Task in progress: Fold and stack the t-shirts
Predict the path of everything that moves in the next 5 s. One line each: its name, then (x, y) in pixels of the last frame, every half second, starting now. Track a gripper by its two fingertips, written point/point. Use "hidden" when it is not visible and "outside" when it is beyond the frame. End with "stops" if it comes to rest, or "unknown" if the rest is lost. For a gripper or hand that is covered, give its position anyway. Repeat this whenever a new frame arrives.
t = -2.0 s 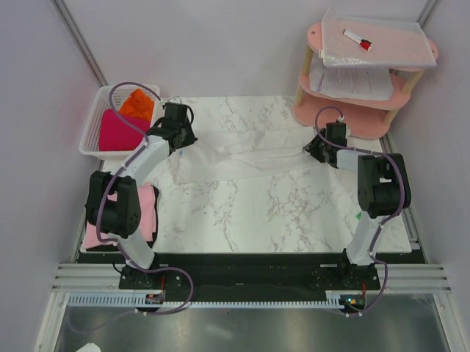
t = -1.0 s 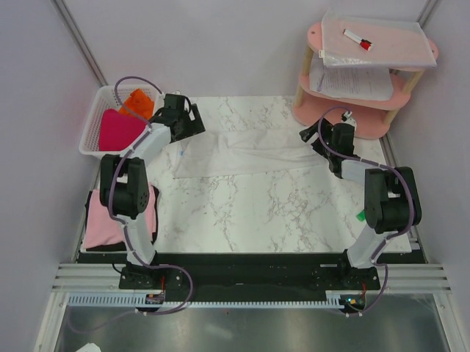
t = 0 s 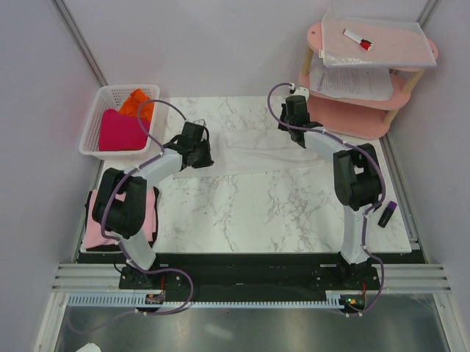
white t-shirt: (248, 153) (248, 153) (252, 159) (244, 169) (240, 173) (239, 174) stops
robot's left gripper: (212, 163)/(212, 163) (213, 167)/(213, 167) (208, 155)/(208, 155) (214, 137)/(214, 137) (224, 142)/(224, 142) (242, 195)/(242, 195) (240, 207)/(240, 207) (228, 205)/(228, 205) (226, 192)/(226, 192) (217, 207)/(217, 207) (216, 210)/(216, 210)
robot's right gripper: (284, 121)/(284, 121) (283, 135)/(283, 135) (288, 151)/(288, 151) (262, 188)/(262, 188) (248, 146)/(248, 146) (241, 138)/(241, 138) (245, 136)/(245, 136) (265, 130)/(265, 130) (262, 138)/(262, 138) (232, 182)/(235, 181) (222, 207)/(222, 207)

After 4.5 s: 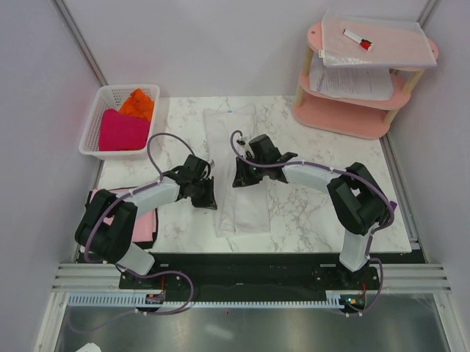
robot's right gripper: (233, 185)/(236, 185) (222, 208)/(222, 208) (222, 218)/(222, 218) (245, 211)/(245, 211) (230, 207)/(230, 207) (225, 215)/(225, 215) (222, 218)/(222, 218) (222, 220)/(222, 220) (237, 216)/(237, 216) (244, 215)/(247, 213) (231, 234)/(238, 226)

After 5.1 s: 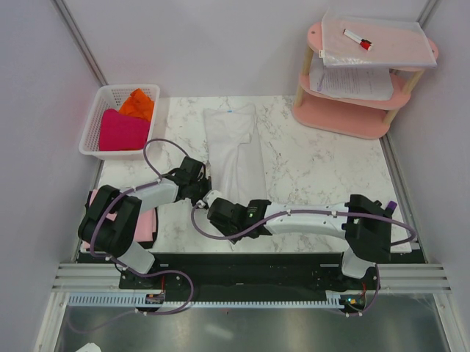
robot's left gripper: (217, 207)/(217, 207) (217, 207)/(217, 207) (217, 207)/(217, 207) (217, 207)/(217, 207) (217, 207)/(217, 207) (217, 207)/(217, 207) (217, 207)/(217, 207) (217, 207)/(217, 207) (200, 212)/(219, 208) (203, 229)/(213, 226) (210, 234)/(212, 233)
robot's right gripper: (229, 235)/(235, 228) (227, 232)/(233, 225) (230, 224)/(233, 221) (228, 224)/(232, 219) (224, 222)/(229, 217) (223, 224)/(226, 221) (231, 214)/(231, 214) (247, 228)/(255, 221) (268, 199)/(282, 197) (256, 223)/(266, 223) (254, 230)/(256, 230)

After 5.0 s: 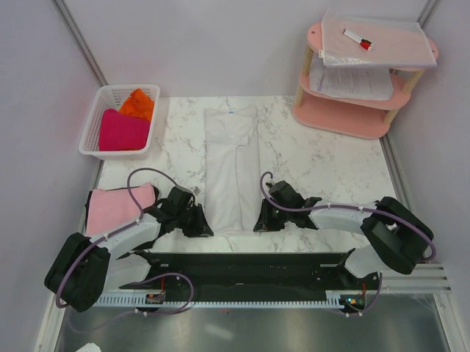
white t-shirt: (233, 172) (233, 172) (233, 168) (232, 155) (233, 151) (233, 149) (233, 149) (233, 149) (234, 161) (236, 170) (236, 157)
robot's left gripper: (210, 234)/(212, 233) (210, 234)/(210, 234) (213, 222)/(213, 222) (221, 180)/(221, 180) (215, 163)/(215, 163) (205, 155)/(224, 148) (201, 179)/(220, 173) (213, 184)/(221, 180) (218, 195)/(218, 195) (218, 198)/(218, 198) (221, 161)/(221, 161)
robot's right gripper: (254, 230)/(256, 230) (259, 232)/(259, 232) (257, 224)/(257, 224) (256, 178)/(256, 178) (255, 160)/(255, 160) (246, 142)/(266, 143) (254, 165)/(273, 167) (256, 183)/(258, 183) (258, 198)/(258, 198) (262, 202)/(262, 202) (256, 158)/(256, 158)

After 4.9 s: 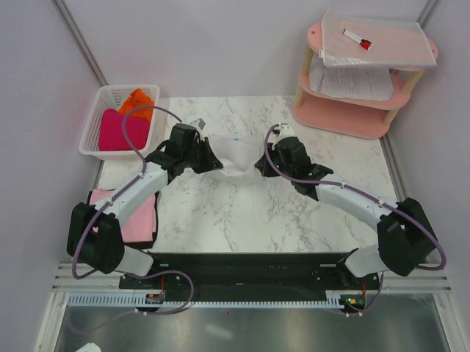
folded pink t-shirt: (120, 216) (120, 216) (120, 216) (120, 216) (120, 216) (120, 216) (120, 216) (120, 216) (120, 216) (120, 216) (141, 199)
folded black t-shirt: (121, 219) (121, 219) (121, 219) (121, 219) (121, 219) (121, 219) (121, 219) (121, 219) (121, 219) (121, 219) (142, 203)
robot's left gripper: (221, 166)/(221, 166) (221, 145)/(221, 145) (208, 135)/(223, 125) (219, 141)/(223, 140) (237, 159)/(237, 159) (236, 158)/(236, 158) (190, 140)/(205, 135) (147, 185)/(171, 185) (142, 197)/(164, 201) (145, 200)/(145, 200) (165, 188)/(165, 188)
robot's right gripper: (257, 165)/(257, 165) (258, 137)/(258, 137) (250, 125)/(264, 127) (256, 122)/(256, 122) (235, 136)/(235, 136) (245, 134)/(245, 134) (246, 136)/(246, 136) (255, 165)/(255, 165) stops

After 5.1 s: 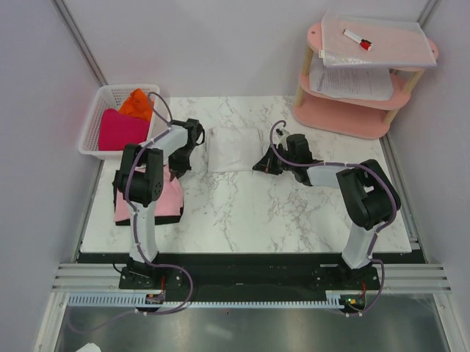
white t-shirt: (236, 150) (237, 150) (243, 152) (250, 155) (252, 156) (248, 156) (230, 155) (200, 156) (176, 168) (173, 171) (172, 173)
folded pink t-shirt: (148, 194) (168, 178) stops
folded black t-shirt: (148, 197) (168, 182) stops
robot's left gripper: (174, 180)/(174, 180) (188, 163)/(195, 162) (188, 159)/(211, 155) (220, 162)/(237, 156) (234, 155)/(250, 149) (247, 159)/(247, 159) (230, 146)/(230, 146) (195, 154)/(195, 154) (167, 163)/(167, 163) (161, 175)/(161, 175) (143, 179)/(160, 163)
robot's right gripper: (254, 168)/(254, 168) (233, 150)/(233, 150) (241, 155)/(241, 155) (251, 162)/(251, 162) (251, 162)/(251, 162) (249, 169)/(269, 166) (259, 155)/(282, 154) (257, 166)/(278, 164) (253, 172)/(273, 171) (249, 176)/(269, 174) (246, 176)/(265, 174)

